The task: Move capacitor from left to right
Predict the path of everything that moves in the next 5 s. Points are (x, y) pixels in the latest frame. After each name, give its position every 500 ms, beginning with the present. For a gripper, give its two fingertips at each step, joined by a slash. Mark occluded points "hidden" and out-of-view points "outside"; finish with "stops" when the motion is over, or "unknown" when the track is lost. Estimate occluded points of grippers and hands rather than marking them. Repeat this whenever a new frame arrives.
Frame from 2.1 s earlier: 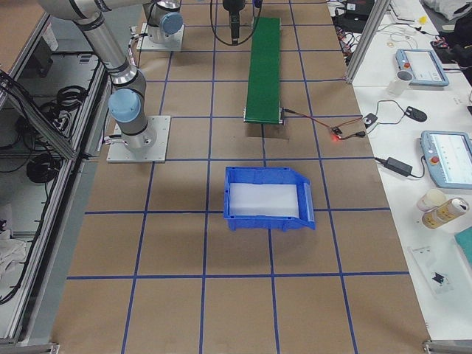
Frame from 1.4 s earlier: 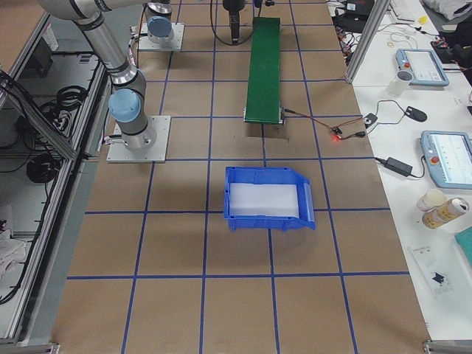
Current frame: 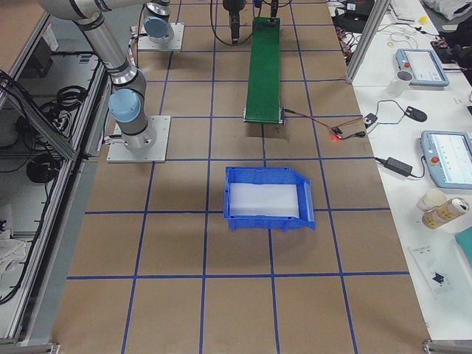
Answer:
left gripper: (235, 44)/(235, 41) (248, 57)/(248, 53) (260, 69)/(260, 65) (264, 81)/(264, 77) (268, 93)/(269, 90) (270, 102)/(272, 99) (270, 105)/(271, 101) (269, 107)/(270, 103) (269, 106)/(270, 103) (268, 104)/(269, 101) (267, 102)/(267, 98)

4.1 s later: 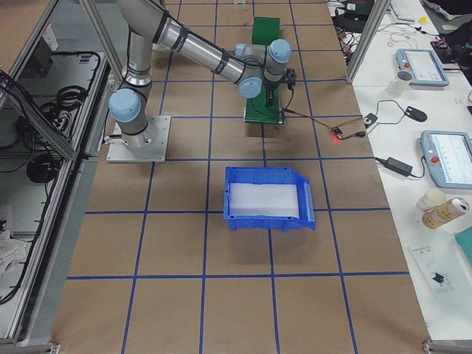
small dark cylindrical capacitor: hidden hidden hidden hidden hidden (272, 97) (278, 115) (282, 135) (278, 163) (275, 191) (267, 201)
left gripper: (269, 106)/(270, 103) (268, 104)/(269, 100) (266, 102)/(267, 98) (265, 100)/(266, 96) (265, 98)/(267, 95) (267, 103)/(270, 99) (274, 120)/(278, 116) (279, 138)/(284, 134) (276, 166)/(281, 162) (273, 194)/(278, 190) (277, 162)/(283, 157)

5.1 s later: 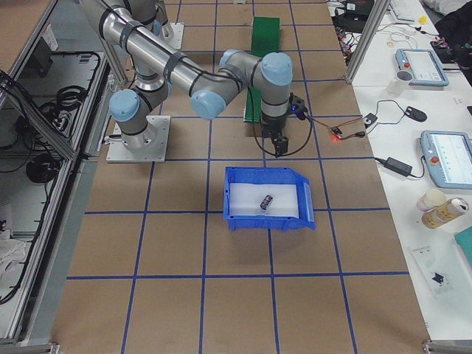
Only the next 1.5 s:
left gripper: (277, 157)/(283, 153) (264, 117)/(269, 113) (251, 78)/(254, 74) (242, 49)/(244, 46)

